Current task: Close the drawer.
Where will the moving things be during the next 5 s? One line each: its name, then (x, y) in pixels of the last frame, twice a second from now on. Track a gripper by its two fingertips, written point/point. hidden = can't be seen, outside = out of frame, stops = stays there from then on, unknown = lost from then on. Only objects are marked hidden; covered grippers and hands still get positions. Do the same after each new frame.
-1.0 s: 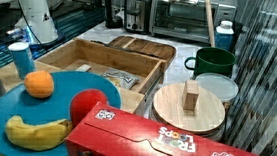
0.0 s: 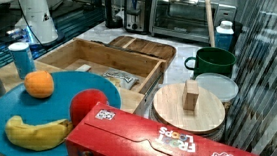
wooden drawer with black handle: (104, 70) (104, 70) (104, 70) (104, 70) (102, 72) (98, 75) (93, 78) (77, 90) (67, 98) stops
black robot gripper: outside outside (139, 24)/(141, 23) (139, 36)/(140, 34) (135, 45)/(137, 44) (126, 52)/(128, 50) (118, 59)/(119, 57) (106, 72)/(108, 70) (98, 80)/(101, 78) stops

